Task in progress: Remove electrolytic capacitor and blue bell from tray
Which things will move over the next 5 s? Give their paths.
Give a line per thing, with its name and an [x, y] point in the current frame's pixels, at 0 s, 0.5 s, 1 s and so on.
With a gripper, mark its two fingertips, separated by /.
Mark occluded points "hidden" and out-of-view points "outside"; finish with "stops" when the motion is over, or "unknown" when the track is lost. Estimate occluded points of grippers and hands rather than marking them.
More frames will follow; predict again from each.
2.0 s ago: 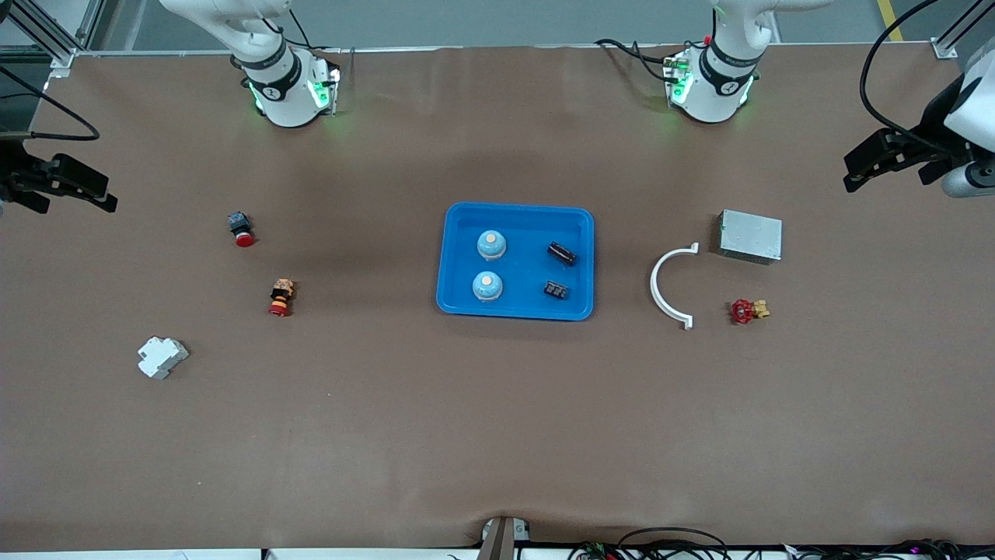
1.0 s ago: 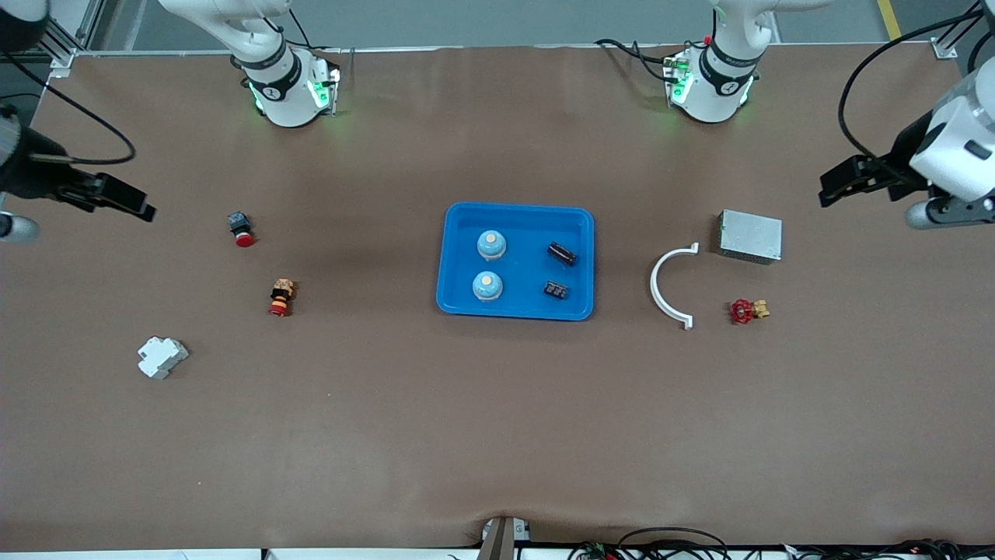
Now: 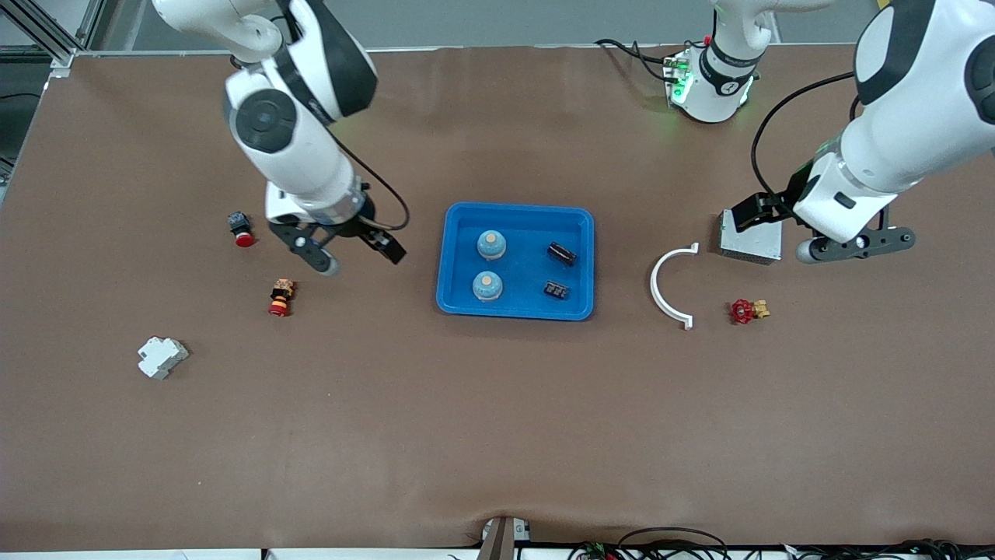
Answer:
dark brown electrolytic capacitor: [561, 254] [561, 254] [561, 254] [561, 254] [561, 254] [561, 254] [561, 254] [561, 254] [570, 257] [603, 262] [636, 267]
robot's left gripper: [740, 227]/[795, 219] [721, 233]/[775, 226] [669, 241]/[718, 229] [606, 247]/[646, 226] [568, 261]/[600, 235] [554, 260]/[574, 238] [548, 259]/[565, 239] [552, 258]/[567, 239] [556, 256]/[565, 245] [554, 261]/[561, 251] [601, 269]/[607, 257]
robot's right gripper: [358, 229]/[394, 257] [417, 245]/[448, 274] [452, 251]/[479, 280] [463, 264]/[489, 292] [466, 267]/[492, 296] [472, 269]/[496, 298] [476, 274]/[496, 296] [481, 272]/[498, 291] [438, 257]/[459, 276] [327, 273]/[358, 286] [220, 289]/[252, 291]

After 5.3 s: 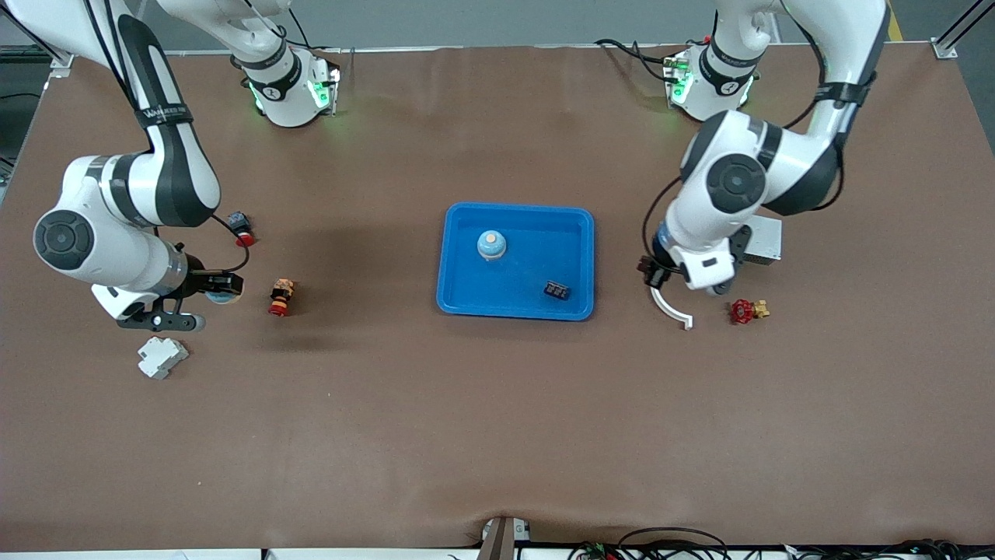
dark brown electrolytic capacitor: [653, 269] [692, 270] [732, 272] [752, 271] [742, 276] [717, 285] [704, 289] stops
robot's left gripper: [648, 274]/[653, 261] [708, 280]/[715, 268] [735, 275]/[743, 263] [752, 275]/[761, 264] [739, 279]/[747, 269] [710, 291]/[718, 281] [698, 295]/[705, 285] [705, 310]/[727, 280] [686, 311]/[711, 277] [624, 309]/[645, 272] [577, 305]/[594, 267]
robot's right gripper: [207, 288]/[237, 290] [194, 289]/[221, 290] [211, 299]/[236, 300] [214, 303]/[240, 304] [206, 303]/[243, 304] [201, 300]/[243, 300] [290, 273]/[331, 291] [372, 249]/[407, 274] [428, 224]/[461, 251] [453, 232]/[483, 258] [468, 234]/[496, 260]

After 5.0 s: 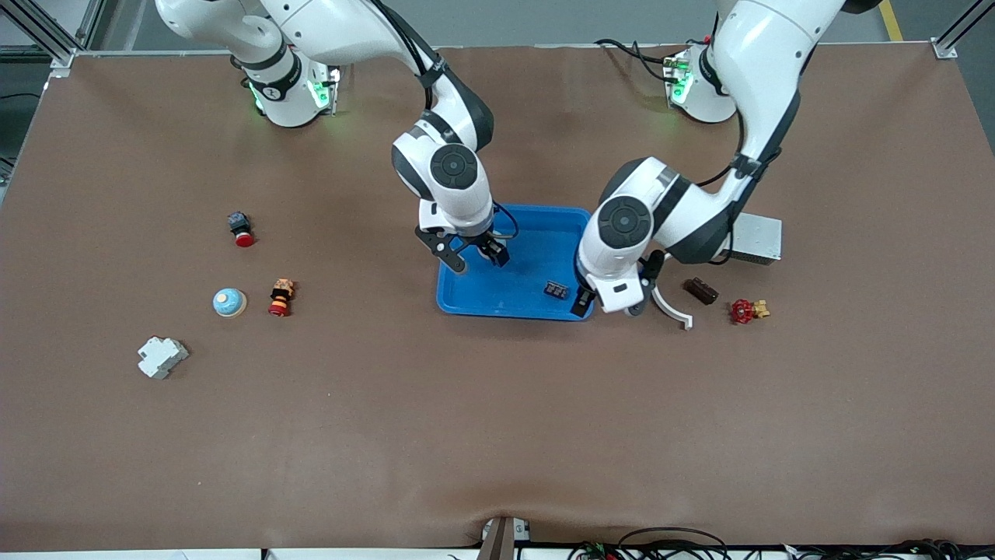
blue bell: [491, 244] [491, 244] [491, 244] [491, 244] [491, 244] [491, 244] [488, 245] [457, 255] [378, 284] [289, 315] [229, 330]
black electrolytic capacitor with grey stripe: [557, 291] [557, 291] [557, 291] [557, 291] [557, 291] [574, 295] [617, 304] [671, 316] [737, 331] [798, 344] [800, 347]
robot's left gripper: [579, 305]/[596, 267] [553, 306]/[566, 268] [549, 301]/[562, 264] [549, 293]/[560, 260] [554, 286]/[559, 273] [563, 294]/[568, 280] [622, 296]/[628, 281] [675, 307]/[683, 292] [734, 322]/[742, 308] [800, 341]/[810, 329] [794, 344]/[804, 332]
robot's right gripper: [467, 234]/[496, 260] [476, 233]/[504, 258] [479, 231]/[506, 256] [479, 231]/[506, 255] [479, 231]/[507, 255] [485, 237]/[505, 255] [487, 238]/[505, 255] [452, 239]/[474, 257] [365, 276]/[391, 292] [267, 312]/[297, 323] [215, 327]/[245, 333]

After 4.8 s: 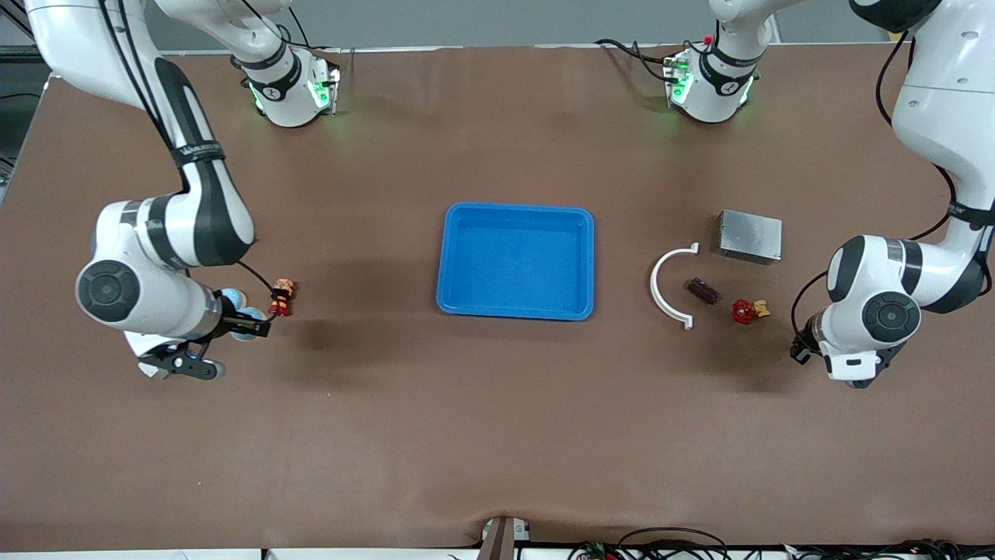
blue bell: [246, 325] [211, 336] [194, 344] [200, 346] [207, 349] stops
robot's left gripper: [800, 344]/[809, 333] [794, 344]/[804, 332] [796, 359]/[825, 328] [832, 354]/[875, 326] [854, 338]/[907, 316] [843, 322]/[905, 307] [858, 289]/[924, 278] [891, 252]/[958, 242] [887, 202]/[956, 195] [871, 181]/[939, 174] [860, 181]/[927, 175]
robot's right gripper: [233, 320]/[264, 328] [196, 334]/[226, 338] [180, 341]/[210, 344] [188, 342]/[217, 345] [194, 347]/[222, 350] [195, 350]/[222, 352] [196, 353]/[223, 356] [189, 352]/[226, 356] [187, 352]/[227, 356] [175, 350]/[218, 353] [139, 329]/[189, 331]

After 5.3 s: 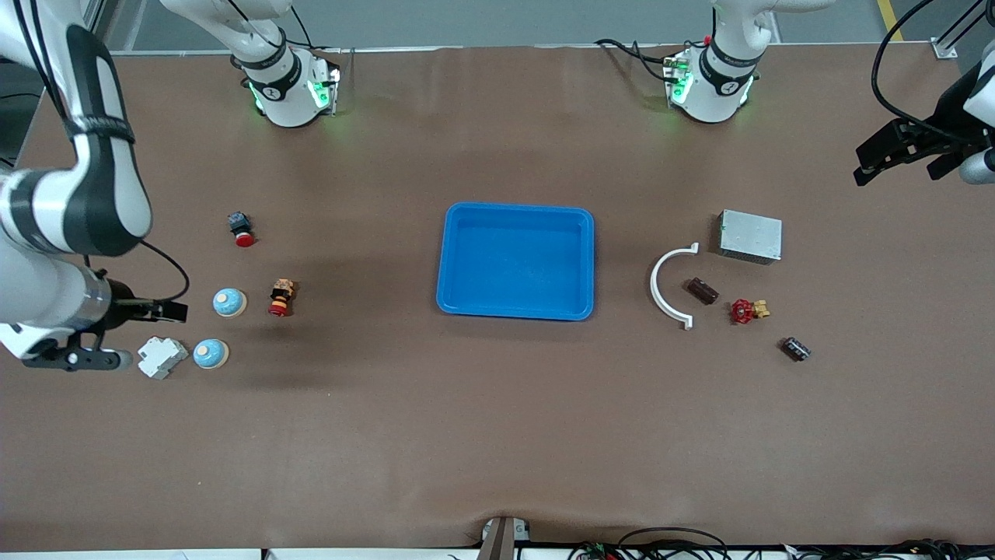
robot's left gripper: [859, 181]/[927, 175] [860, 180]/[927, 174] [861, 179]/[928, 173] [862, 179]/[929, 173] [863, 178]/[931, 172] [867, 177]/[935, 171] [870, 178]/[938, 171] [869, 177]/[937, 171] [870, 170]/[939, 163] stops
robot's right gripper: [129, 314]/[182, 316] [86, 277]/[145, 280] [62, 240]/[124, 243] [55, 227]/[118, 230] [55, 225]/[117, 227] [59, 217]/[121, 217] stops

